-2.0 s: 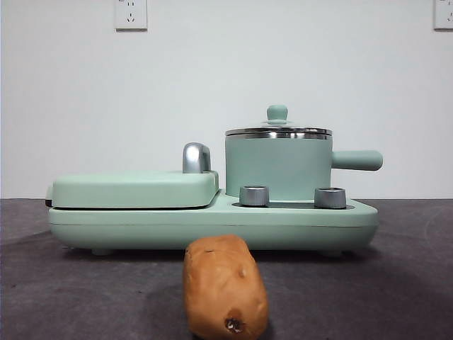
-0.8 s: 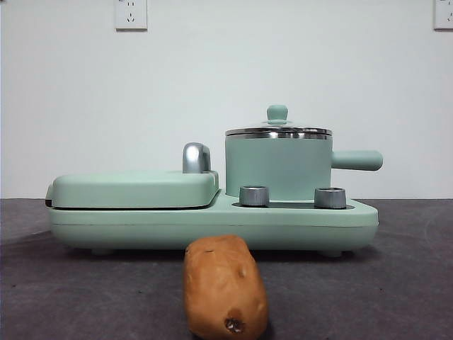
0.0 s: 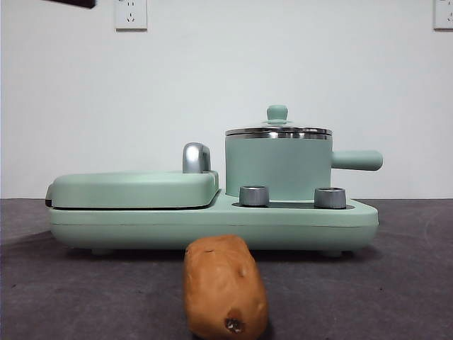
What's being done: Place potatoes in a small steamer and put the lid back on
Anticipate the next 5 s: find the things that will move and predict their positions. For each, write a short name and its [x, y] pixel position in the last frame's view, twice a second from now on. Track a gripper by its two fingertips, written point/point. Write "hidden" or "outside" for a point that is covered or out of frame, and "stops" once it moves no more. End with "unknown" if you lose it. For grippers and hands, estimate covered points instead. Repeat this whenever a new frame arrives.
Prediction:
glass lid with green knob: [278, 124] [278, 124] [278, 124] [278, 124] [278, 124] [278, 124] [278, 124] [278, 124] [278, 124] [278, 121] [260, 66]
left gripper: [94, 5]/[131, 0] [126, 11]/[167, 0] [153, 26]/[198, 0] [205, 45]/[254, 9] [236, 74]/[284, 50] [250, 98]/[296, 82] [259, 112]/[305, 100] [266, 119]/[310, 108] [268, 117]/[289, 114] [267, 113]/[288, 110] [248, 53]/[271, 48]

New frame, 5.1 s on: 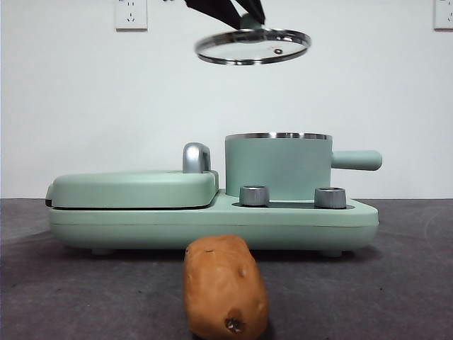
glass lid with green knob: [253, 43] [193, 20] [152, 29] [143, 31] [143, 31] [143, 31] [142, 33] [140, 35] [140, 35] [140, 36] [148, 39]
orange-brown potato: [225, 288] [225, 288] [225, 288] [225, 288] [225, 258] [239, 150] [267, 81] [272, 131] [275, 134] [278, 136] hidden
left gripper: [240, 29]/[264, 23] [181, 2]/[205, 1] [143, 11]/[166, 11] [133, 13]/[157, 14] [133, 13]/[157, 14] [133, 14]/[157, 14] [133, 15]/[157, 16] [132, 16]/[156, 18] [132, 16]/[156, 18] [132, 16]/[156, 19] [140, 19]/[163, 21]
right gripper: outside outside [296, 17]/[374, 79] [181, 194]/[290, 224] [178, 266]/[281, 263] [214, 155]/[272, 145] [252, 83]/[290, 81] [260, 131]/[292, 130] [262, 135]/[295, 133] [266, 131]/[300, 131] [286, 77]/[329, 85]

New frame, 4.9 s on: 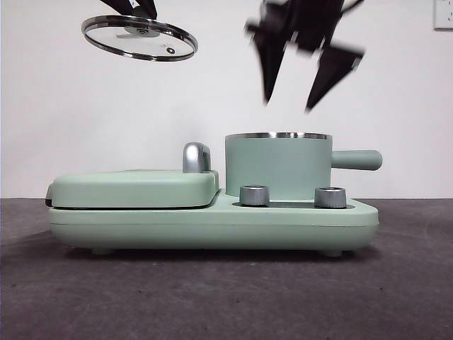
glass lid with green knob: [139, 36] [190, 51] [254, 72] [277, 104] [280, 115] [278, 117] [278, 121] stops
left gripper: [132, 16]/[156, 19] [181, 32]/[204, 33] [243, 58]/[266, 55] [267, 93]/[289, 89] [269, 105]/[291, 101] [268, 108]/[289, 105] [267, 113]/[288, 110] [268, 117]/[289, 114] [268, 117]/[289, 114] [268, 116]/[288, 113] [266, 113]/[288, 110]
right gripper: [266, 103]/[307, 111] [328, 20]/[376, 26] outside outside outside outside outside outside outside outside outside

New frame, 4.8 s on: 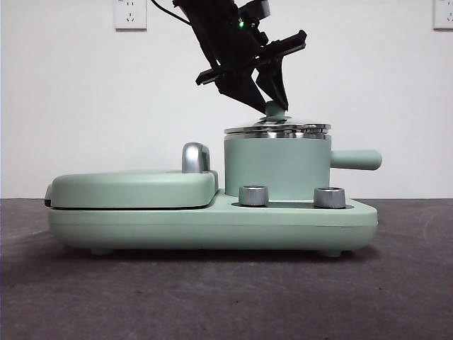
left gripper: [266, 113]/[287, 110] [265, 113]/[289, 109] [262, 110]/[291, 105] [245, 88]/[285, 77] [191, 34]/[235, 17] [97, 12]/[140, 0] outside outside outside outside outside

